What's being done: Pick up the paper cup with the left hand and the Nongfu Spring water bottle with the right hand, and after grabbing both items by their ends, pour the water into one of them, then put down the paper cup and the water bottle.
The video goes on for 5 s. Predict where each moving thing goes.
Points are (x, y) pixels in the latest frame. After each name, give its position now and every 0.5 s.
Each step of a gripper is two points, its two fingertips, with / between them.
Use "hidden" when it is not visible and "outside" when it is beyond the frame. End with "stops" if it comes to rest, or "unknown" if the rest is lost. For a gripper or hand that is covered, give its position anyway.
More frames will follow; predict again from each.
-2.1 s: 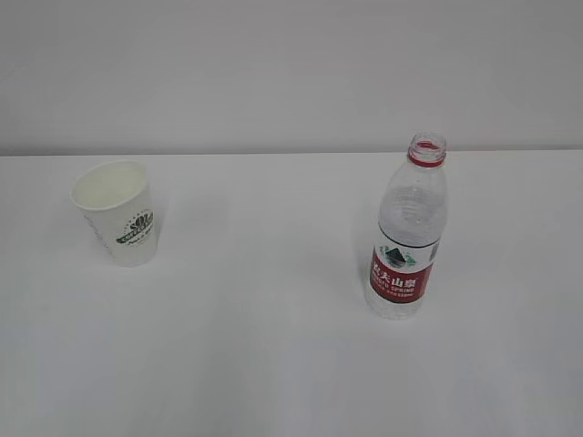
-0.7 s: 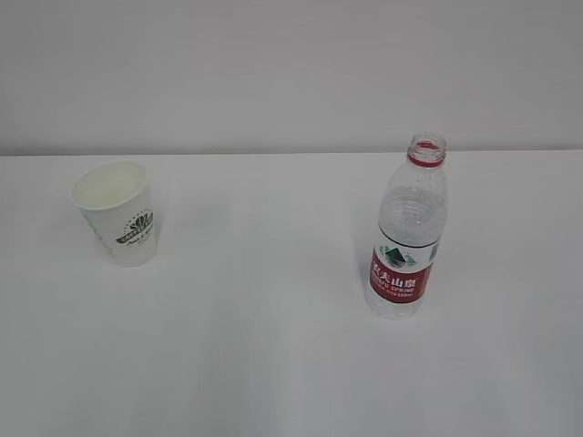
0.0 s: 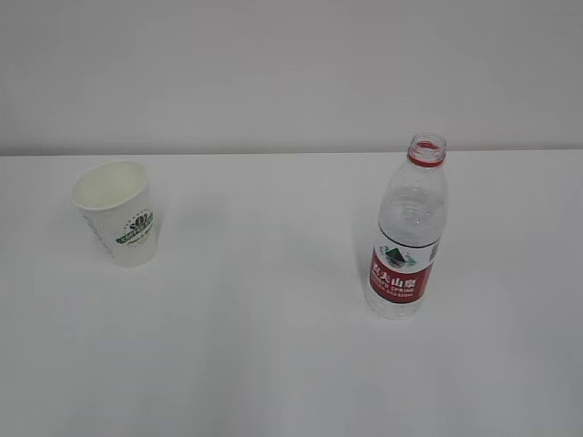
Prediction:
robot's left gripper: outside outside outside outside outside outside outside outside/(1, 154) outside/(32, 176) outside/(39, 215) (32, 228)/(70, 241)
robot's right gripper: outside outside outside outside outside outside outside (577, 68)/outside (545, 163)/outside (516, 234)/(570, 214) (487, 303)/(534, 285)

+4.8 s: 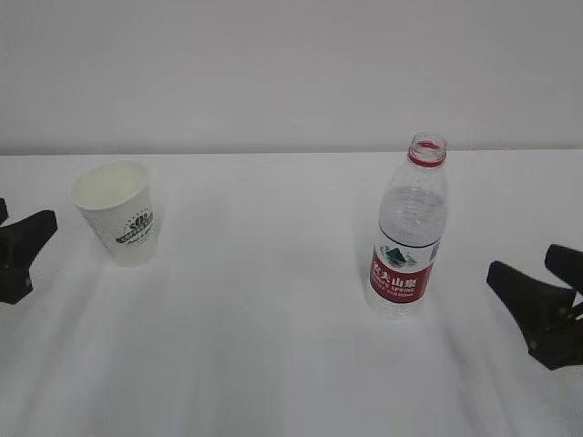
clear water bottle with red label: (408, 233) (408, 233) (408, 233) (408, 233) (408, 233) (408, 233) (408, 233) (394, 235) (394, 235) (395, 233) (402, 226)
robot's left gripper: (7, 209)/(48, 219) (37, 254)/(74, 266) (37, 291)/(73, 302) (41, 293)/(77, 305) (41, 293)/(77, 304) (42, 293)/(77, 305) (42, 293)/(77, 305) (43, 297)/(78, 309) stops
robot's right gripper: (497, 271)/(546, 255) (484, 306)/(531, 286) (451, 314)/(490, 287) (430, 291)/(466, 264) (422, 294)/(460, 265) (408, 290)/(443, 260) (391, 280)/(422, 249) (363, 261)/(393, 228) (365, 259)/(391, 229) (368, 255)/(389, 232) (374, 245)/(395, 226)

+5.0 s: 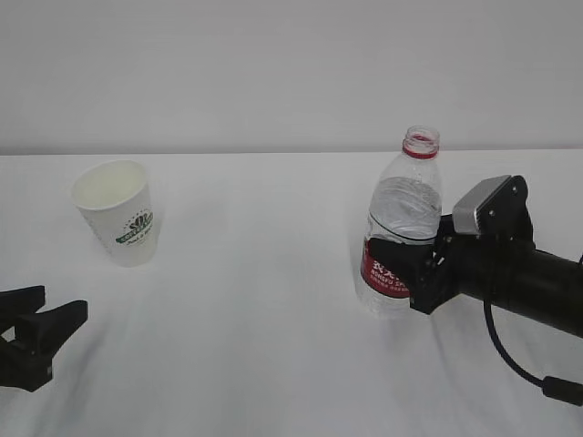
clear water bottle with red label: (401, 228) (422, 211) (454, 206) (503, 215) (546, 225) (567, 231) stops
robot's left gripper: (43, 298)/(78, 310) (43, 298)/(78, 310) (42, 298)/(77, 309) (41, 297)/(76, 308) (34, 295)/(70, 305) (38, 245)/(74, 253) (63, 251)/(107, 260) (78, 249)/(122, 259) (94, 248)/(136, 259) (102, 229)/(143, 239) (107, 223)/(150, 231)
robot's right gripper: (373, 245)/(395, 227) (390, 229)/(415, 214) (413, 213)/(441, 202) (474, 231)/(508, 228) (510, 236)/(548, 235) (531, 240)/(570, 241) stops

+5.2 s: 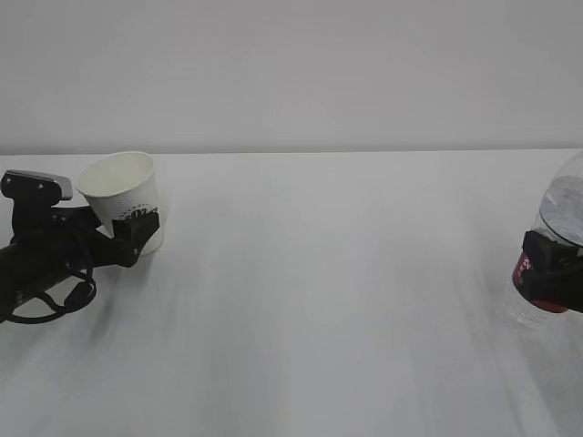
white paper cup: (125, 204) (126, 203) (126, 201) (127, 200) (136, 203) (168, 207) (229, 220) (294, 231) (353, 247) (392, 287) (406, 294)
clear water bottle with red label: (567, 231) (567, 231) (567, 231) (567, 231) (567, 231) (568, 231) (568, 231) (566, 227) (567, 221) (574, 219) (576, 218)
robot's left gripper: (109, 212)/(152, 219) (114, 218)/(156, 226) (114, 218)/(156, 225) (117, 208)/(158, 215) (126, 209)/(157, 216) (165, 209)/(193, 220) (230, 229)/(256, 243) (298, 215)/(323, 233) (354, 252)/(379, 278) (388, 294)/(415, 327) (400, 292)/(427, 328)
robot's right gripper: (531, 241)/(571, 240) (531, 241)/(571, 240) (531, 241)/(571, 240) (531, 241)/(571, 240) (531, 241)/(571, 240) (532, 241)/(572, 240) (534, 241)/(574, 240) (528, 242)/(568, 240) (533, 228)/(574, 226) (544, 224)/outside (545, 228)/outside

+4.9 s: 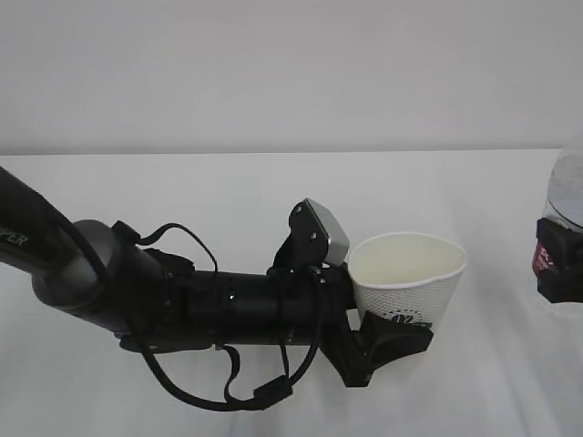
white paper cup: (404, 297) (412, 285) (413, 290) (415, 294) (420, 297) (431, 305) (443, 310) (451, 290) stops
clear water bottle with red label: (577, 218) (576, 218) (578, 208) (576, 207) (578, 211) (579, 206) (579, 202) stops
robot's left gripper: (395, 301)/(422, 336) (401, 287)/(429, 321) (400, 292)/(427, 328) (401, 298)/(428, 334) (405, 298)/(432, 334) (407, 303)/(433, 340) (429, 311)/(456, 352) (434, 291)/(463, 331) stops
robot's right gripper: (545, 227)/outside (546, 229)/outside (552, 213)/outside (555, 208)/outside (557, 219)/outside (562, 202)/outside (564, 204)/outside (566, 205)/outside (574, 205)/outside stops

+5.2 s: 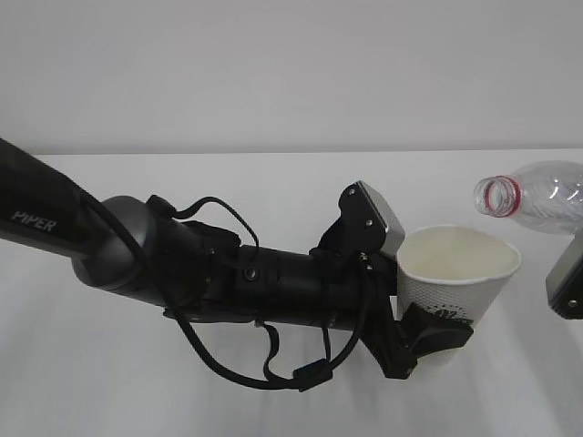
clear water bottle with red label: (578, 198) (575, 201) (575, 202) (575, 202) (575, 202) (575, 201) (575, 197) (575, 195) (574, 192) (573, 185) (573, 185)
robot's right gripper: (578, 206)/outside (569, 207)/outside (569, 207)/outside (569, 207)/outside (570, 207)/outside (570, 207)/outside (570, 202)/outside (571, 202)/outside (571, 192)/outside stops

